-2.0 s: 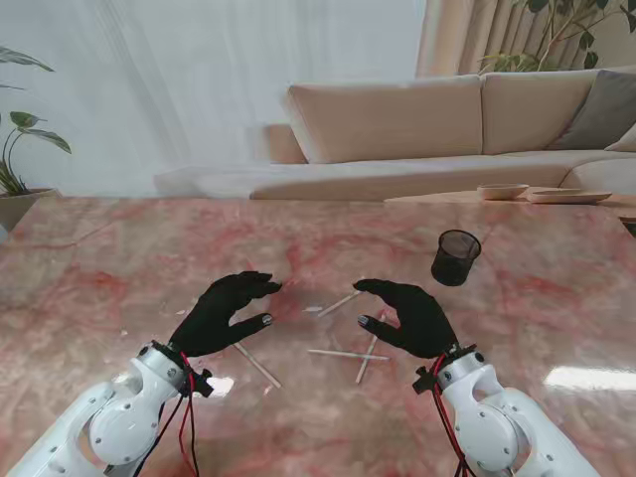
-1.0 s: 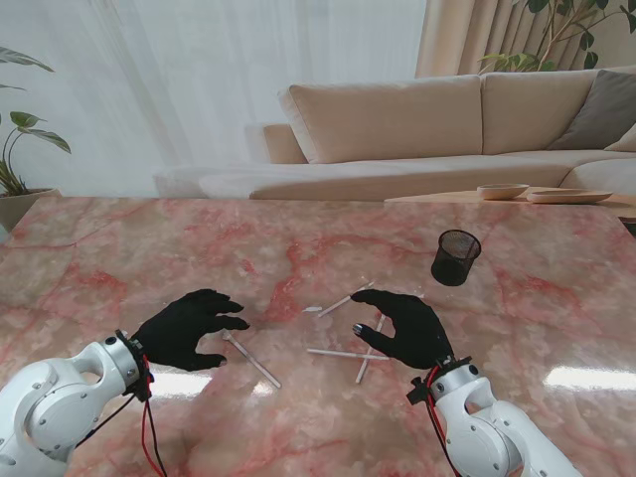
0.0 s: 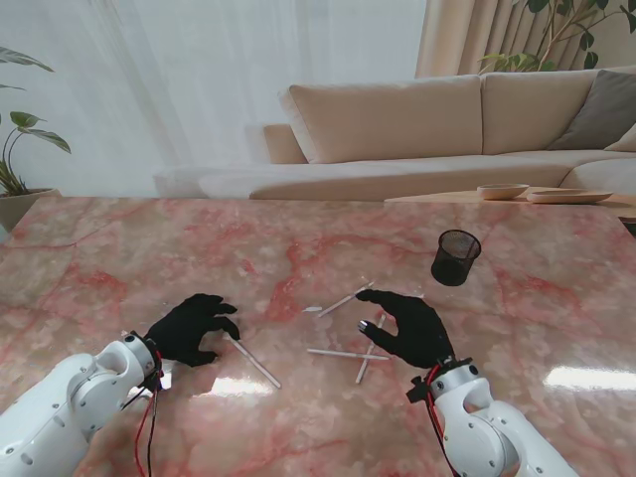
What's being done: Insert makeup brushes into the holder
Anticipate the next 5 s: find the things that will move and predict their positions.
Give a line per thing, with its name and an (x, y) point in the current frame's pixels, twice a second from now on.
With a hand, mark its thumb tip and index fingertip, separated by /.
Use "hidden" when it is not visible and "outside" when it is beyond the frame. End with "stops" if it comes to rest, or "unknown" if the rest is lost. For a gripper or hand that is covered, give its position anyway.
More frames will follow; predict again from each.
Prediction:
white makeup brush: (252, 360) (252, 360) (252, 361) (247, 365) (237, 373) (234, 376) (238, 374) (255, 362) (257, 361) (260, 357) (260, 356)
left hand: (217, 356)/(237, 338) (228, 349)/(239, 335) (225, 346)/(231, 338) (220, 346)/(228, 344) (223, 345)/(232, 344) stops

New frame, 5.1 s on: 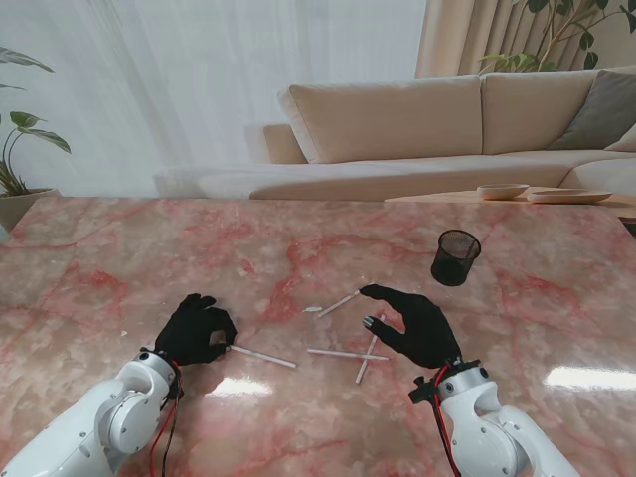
left hand: (227, 348)/(231, 342) (222, 350)/(226, 344) (222, 347)/(225, 341) (226, 344)/(229, 339) (229, 342)/(232, 336) (231, 339)/(234, 333) stops
right hand: (366, 321)/(361, 290) (362, 322)/(357, 291) (348, 328)/(345, 295) (318, 341)/(320, 308) (289, 350)/(297, 321) (273, 353)/(282, 327) (264, 355)/(273, 332) (261, 359)/(268, 340) (261, 364)/(266, 348) stops

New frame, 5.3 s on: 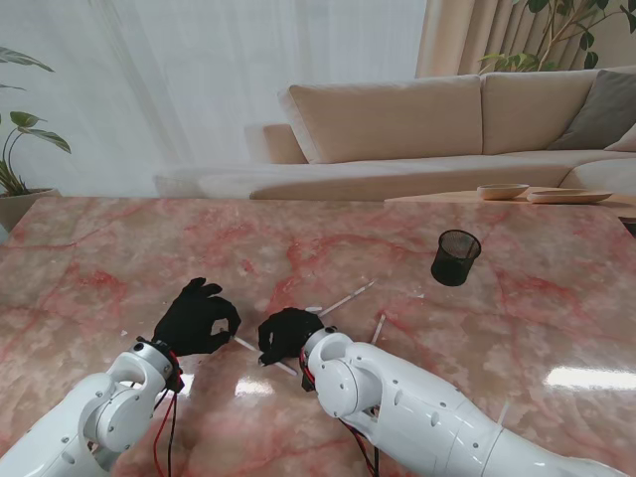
white makeup brush: (263, 355) (265, 349) (266, 343) (271, 334) (324, 278) (387, 227) (437, 204) (463, 204) (462, 224) (452, 247) (451, 247)
left hand: (230, 336)/(233, 332) (230, 331)/(239, 317) (230, 326)/(245, 301) (225, 319)/(244, 283) (232, 324)/(245, 286) (242, 329)/(249, 289) (248, 325)/(253, 287) (251, 325)/(255, 288) stops
right hand: (260, 362)/(263, 349) (263, 357)/(266, 345) (266, 353)/(269, 340) (272, 343)/(275, 332) (322, 290)/(327, 279) (383, 239)/(392, 229) (431, 215)/(442, 208) (455, 214)/(466, 209) (458, 229)/(466, 222) (456, 237)/(459, 224) (453, 230)/(461, 209)

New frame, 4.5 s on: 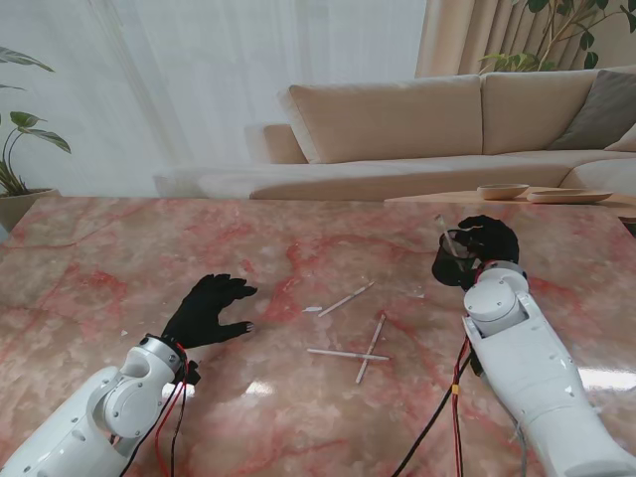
right hand: (456, 237)/(459, 225) (452, 231)/(461, 209) (443, 248)/(449, 216) (420, 293)/(419, 260) (383, 330)/(381, 299) (363, 350)/(361, 322) (354, 361)/(353, 334) (349, 365)/(348, 342) (350, 362)/(347, 345) (350, 360)/(348, 348) (350, 359)/(349, 350)

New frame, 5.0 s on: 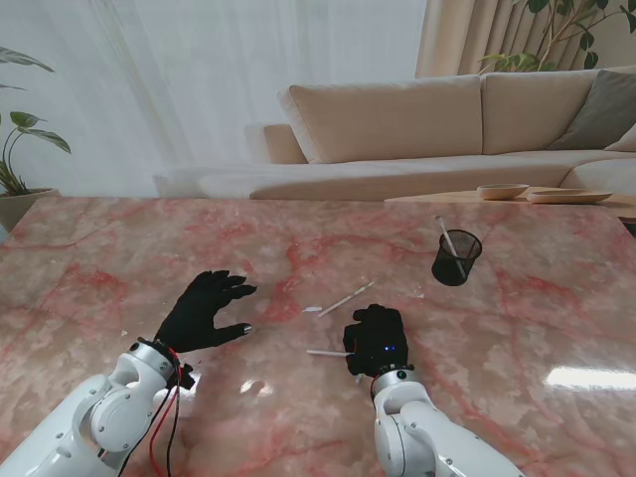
white makeup brush: (347, 355) (355, 353) (365, 339) (399, 308) (434, 277) (463, 250) (480, 232) (482, 230) (479, 230) (470, 232) (465, 236)
right hand: (350, 359)/(349, 350) (359, 357)/(357, 348) (373, 342)/(369, 332) (399, 313)/(397, 302) (426, 284)/(425, 272) (453, 260)/(451, 246) (474, 242)/(469, 229) (476, 241)/(471, 227) (474, 240)/(469, 227) (466, 243)/(460, 228) (461, 248)/(454, 233)

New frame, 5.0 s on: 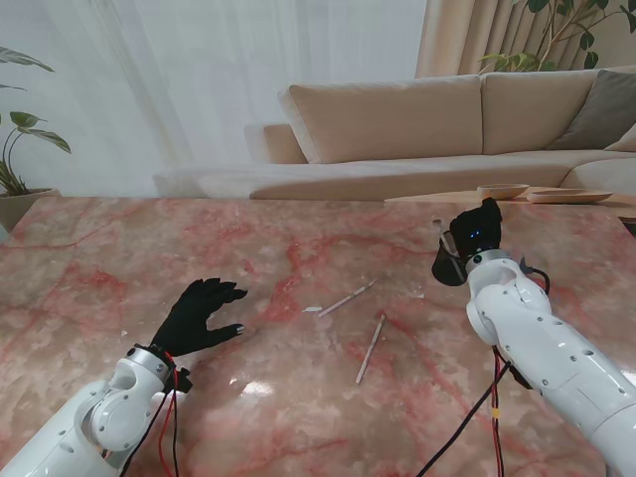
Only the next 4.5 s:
white makeup brush: (465, 236) (465, 244) hidden hidden (464, 255) stops
right hand: (461, 248)/(454, 233) (458, 252)/(453, 226) (446, 257)/(449, 215) (419, 283)/(420, 240) (401, 318)/(379, 296) (386, 347)/(362, 336) (374, 349)/(368, 338) (363, 345)/(364, 322) (372, 348)/(364, 319) (371, 350)/(367, 321)

